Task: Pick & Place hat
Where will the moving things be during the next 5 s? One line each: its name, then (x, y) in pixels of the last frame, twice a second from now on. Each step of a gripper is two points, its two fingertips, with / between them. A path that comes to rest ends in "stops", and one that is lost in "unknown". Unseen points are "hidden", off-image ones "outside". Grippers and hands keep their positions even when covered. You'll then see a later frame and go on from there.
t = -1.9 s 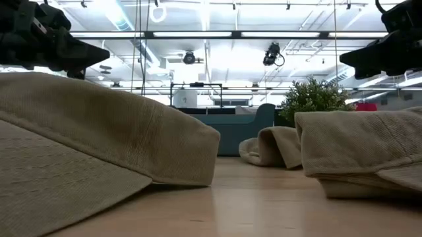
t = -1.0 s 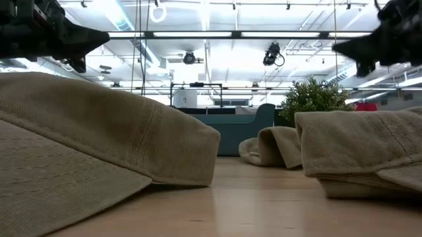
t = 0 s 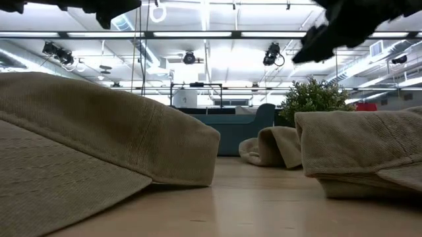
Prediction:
tan cap: (280, 147) (280, 148) (282, 150) (256, 99) (236, 62) (233, 83) (231, 103) (227, 111) (226, 128) stops
robot's left gripper: (142, 3)/outside (143, 4)/outside (143, 9)/outside (143, 10)/outside (143, 10)/outside (143, 10)/(140, 1) (143, 13)/(140, 4) (143, 13)/(140, 4) (142, 14)/(140, 4) (142, 17)/(140, 7) (142, 18)/(139, 7)
robot's right gripper: (305, 55)/(293, 63) (291, 136)/(283, 135) (295, 150)/(289, 150) (252, 80)/(252, 81) (215, 34)/(215, 34) (219, 61)/(218, 61) (226, 88)/(226, 88) (226, 89)/(224, 86) (235, 59)/(228, 60) (374, 15)/(336, 42) outside

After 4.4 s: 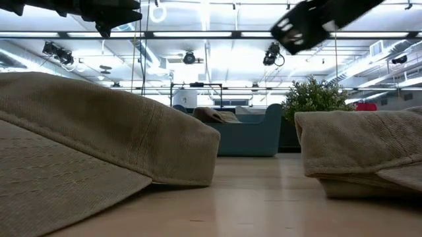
tan cap: (386, 155) (386, 155) (369, 118) (353, 81) (309, 80) (259, 88) (226, 107) (222, 112) (219, 116) stops
robot's left gripper: (142, 16)/(140, 6) (142, 18)/(139, 7) (142, 18)/(139, 7) (142, 18)/(139, 7) (142, 18)/(139, 7) (141, 20)/(139, 10) (141, 20)/(139, 10) (141, 21)/(139, 10) (141, 21)/(139, 10) (144, 17)/(136, 5) (101, 22)/outside
robot's right gripper: (335, 29)/(307, 48) outside outside outside (265, 35)/(264, 35) (244, 63)/(244, 62) (244, 109)/(244, 108) (237, 117)/(235, 116) (239, 109)/(232, 105) (246, 69)/(239, 67) (256, 53)/(248, 55)

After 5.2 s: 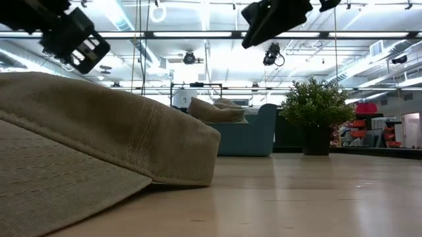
tan cap: (86, 151) (86, 151) (74, 150) (79, 79) (189, 40) (196, 66) (217, 73) (216, 116) (215, 118) stops
robot's left gripper: (75, 31)/outside (43, 95)/outside outside (74, 28)/(73, 27) (179, 16)/(178, 15) (191, 46)/(191, 46) (218, 60)/(218, 60) (220, 110)/(221, 110) (216, 113)/(220, 112) (219, 88)/(224, 86) (217, 109)/(217, 109)
robot's right gripper: (254, 44)/(245, 47) (253, 36)/(245, 41) (253, 37)/(245, 41) (253, 37)/(245, 41) (283, 48)/(274, 55) (322, 60)/(309, 64) (321, 60)/(308, 64) (321, 60)/(308, 64) (317, 57)/(304, 62) stops

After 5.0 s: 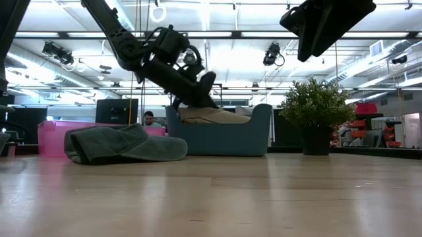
robot's left gripper: (217, 109)/(217, 109) (214, 114)/(214, 114) (216, 84)/(216, 84) (209, 54)/(211, 51) (192, 6)/outside (188, 0)/outside (186, 6)/outside (186, 7)/outside (186, 7)/outside (186, 7)/outside (207, 19)/(201, 6)
robot's right gripper: (315, 56)/(302, 60) (315, 56)/(302, 60) (354, 45)/(337, 53) outside outside outside outside outside outside outside (414, 95)/(414, 95)

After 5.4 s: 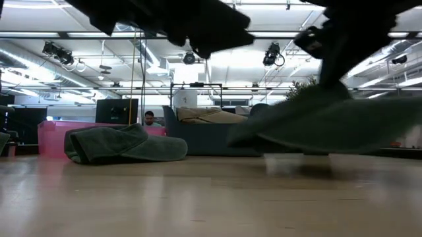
green cap: (331, 120) (277, 105) (237, 97) (204, 92) (130, 68) (92, 92) (109, 110) (112, 121) (111, 130) (111, 135) (111, 135)
robot's left gripper: (252, 37)/(247, 22) (254, 72)/(255, 62) (246, 87)/(247, 85) (217, 80)/(218, 80) (144, 61)/(145, 61) (108, 90)/(110, 89) (126, 105)/(128, 104) (113, 123)/(116, 123) (116, 123)/(125, 119) (151, 92)/(158, 91) (126, 109)/(122, 109)
robot's right gripper: (326, 87)/(326, 87) (258, 63)/(258, 63) (249, 65)/(247, 65) (264, 76)/(255, 75) (270, 78)/(262, 79) (270, 78)/(262, 80) (270, 78)/(262, 80) (270, 78)/(262, 79) (270, 78)/(262, 80) (260, 69)/(254, 72) (254, 63)/(250, 69)

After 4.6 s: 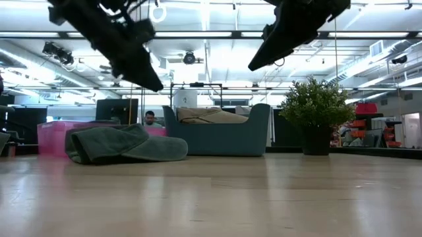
green cap: (124, 145) (124, 145) (125, 145) (124, 135) (115, 110) (106, 84) (109, 97) (105, 115) (104, 123) stops
robot's left gripper: (158, 89)/(162, 88) (127, 109)/(122, 110) (130, 130)/(119, 133) (138, 135)/(137, 136) (144, 79)/(144, 79) (111, 75)/(111, 75) (113, 91)/(112, 91) (109, 117)/(108, 118) (116, 114)/(112, 117) (119, 77)/(116, 78) (96, 70)/(92, 68)
robot's right gripper: (255, 64)/(251, 69) (254, 63)/(250, 68) (254, 63)/(250, 68) (254, 63)/(250, 69) (261, 75)/(257, 79) (257, 70)/(253, 75) stops

